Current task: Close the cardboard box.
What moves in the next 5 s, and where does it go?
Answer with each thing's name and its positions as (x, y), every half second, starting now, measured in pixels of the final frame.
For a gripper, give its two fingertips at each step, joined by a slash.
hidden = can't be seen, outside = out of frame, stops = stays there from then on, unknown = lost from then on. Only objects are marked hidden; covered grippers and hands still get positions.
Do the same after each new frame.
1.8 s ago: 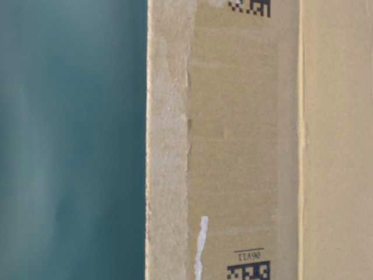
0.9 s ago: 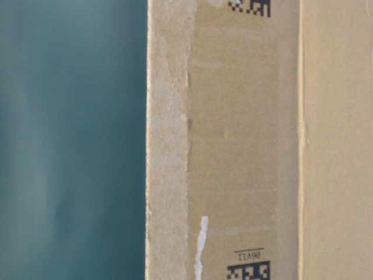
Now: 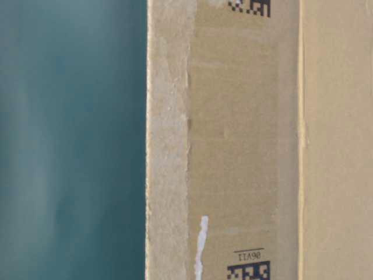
left gripper: outside outside outside outside (211, 163)/(211, 163) (209, 139)/(209, 139) (238, 128)/(238, 128) (240, 127)/(240, 127) (240, 128)/(240, 128) stops

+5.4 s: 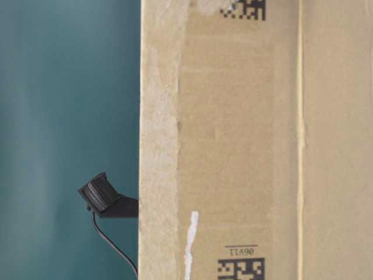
cardboard box: (266, 140) (278, 141) (282, 142) (282, 142) (281, 143) (281, 143) (281, 143) (277, 143) (273, 143) (274, 143) (290, 143)
left gripper: (241, 130)/(241, 130) (237, 123)/(237, 123) (219, 120)/(217, 120) (191, 120)/(186, 119) (164, 120)/(156, 118) (158, 130)/(153, 130) (166, 146)/(167, 149) (174, 143)/(174, 146) (170, 139)/(170, 142) (170, 156)/(171, 160) (211, 173)/(213, 176)
right gripper: outside (247, 25)/(237, 30) (252, 28)/(243, 32) (262, 32)/(253, 37) (271, 37)/(263, 41) (275, 39)/(266, 43) stops

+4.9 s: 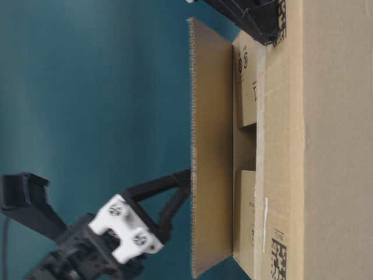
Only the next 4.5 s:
cardboard box: (287, 143) (303, 143) stops
left gripper: (205, 170)/(206, 174) (238, 183)/(241, 187) (244, 185)/(247, 188) (245, 185)/(248, 189) (223, 198)/(214, 195) (224, 235)/(214, 232) (251, 236)/(241, 232) (255, 234)/(245, 230) stops
right gripper: (275, 40)/(266, 44) (274, 43)/(265, 47) (261, 55)/(252, 59) (254, 60)/(245, 64) stops

